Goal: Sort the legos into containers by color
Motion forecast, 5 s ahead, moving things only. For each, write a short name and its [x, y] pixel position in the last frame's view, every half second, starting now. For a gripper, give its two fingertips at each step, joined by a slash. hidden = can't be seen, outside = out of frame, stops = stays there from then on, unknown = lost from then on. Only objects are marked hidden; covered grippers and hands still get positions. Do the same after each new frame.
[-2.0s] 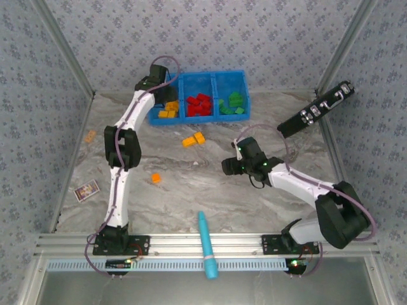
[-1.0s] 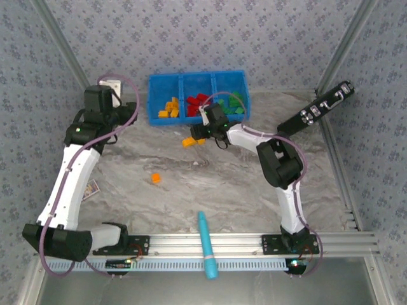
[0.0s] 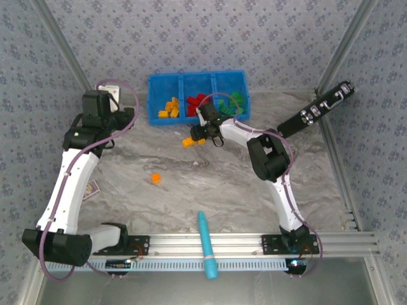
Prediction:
yellow rectangular lego brick: [200, 138] [204, 137] hidden hidden hidden hidden [175, 105] stops
robot's left gripper: [107, 111]/[128, 112] [108, 113]/[128, 114] [106, 124]/[127, 126] [101, 132]/[123, 134] [100, 142]/[122, 144] [105, 145]/[127, 146] [151, 149]/[167, 157] [179, 139]/[189, 152] [187, 134]/[195, 146] [187, 139]/[194, 148] [189, 143]/[193, 148]
robot's right gripper: [195, 135]/[207, 132] [199, 135]/[206, 133] [202, 132]/[209, 130] [181, 94]/[187, 91] [167, 98]/[173, 95] [165, 98]/[174, 94] [191, 98]/[203, 92] [232, 130]/[246, 126] [243, 136]/[259, 133] stops

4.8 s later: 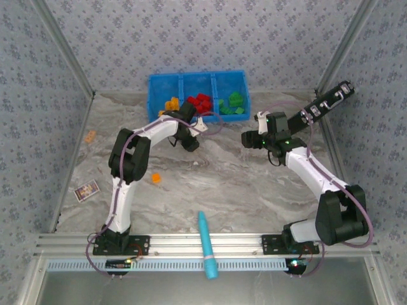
robot's left gripper: [188, 142]/[193, 148] [187, 148]/[191, 152] [175, 130]/[181, 133] [165, 102]/[171, 104] [162, 105]/[172, 107] [144, 101]/[156, 102] [131, 148]/[142, 145] [138, 176]/[150, 171] [146, 180]/[160, 174] [150, 182]/[164, 177] [152, 182]/[165, 178]
robot's right gripper: [245, 137]/[260, 135] [241, 136]/[256, 133] [233, 140]/[248, 136] [220, 149]/[234, 144] [207, 155]/[221, 149] [204, 153]/[218, 147] [203, 157]/[216, 151] [202, 156]/[216, 150] [203, 157]/[217, 151] [205, 157]/[218, 151] [209, 155]/[224, 149]

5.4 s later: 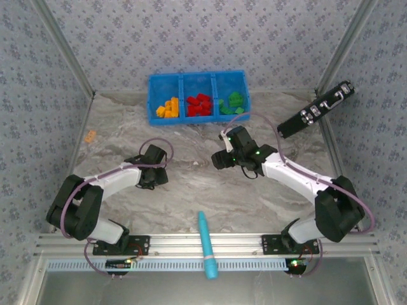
robot's left gripper: [153, 182]/[163, 179] [154, 181]/[161, 179] [152, 168]/[159, 166] [159, 119]/[166, 118] [159, 90]/[166, 89] [165, 78]/[171, 77] [164, 95]/[169, 95] [159, 98]/[167, 96] [157, 94]/[167, 93] [113, 64]/[131, 65] [70, 127]/[98, 120]
robot's right gripper: [216, 159]/[231, 153] [217, 158]/[233, 152] [215, 158]/[231, 151] [225, 158]/[244, 150] [235, 159]/[258, 152] [244, 157]/[267, 153] [244, 154]/[266, 152] [242, 154]/[264, 153] [240, 154]/[261, 152] [236, 137]/[258, 131] [225, 117]/[248, 108]

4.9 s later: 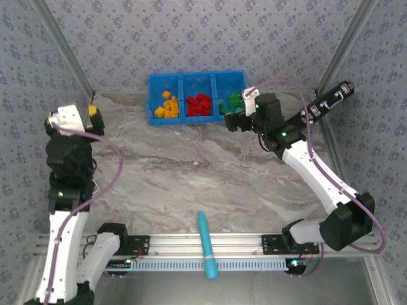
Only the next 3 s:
robot's left gripper: [62, 112]/[91, 107] [94, 169]/[118, 160] [112, 158]/[135, 157] [120, 152]/[142, 152] [115, 145]/[137, 143] stops
robot's right gripper: [228, 115]/[252, 107] [220, 116]/[243, 106] [222, 127]/[245, 117] [229, 126]/[252, 116] [274, 141]/[298, 141] [271, 150]/[293, 149] [269, 148]/[290, 148]

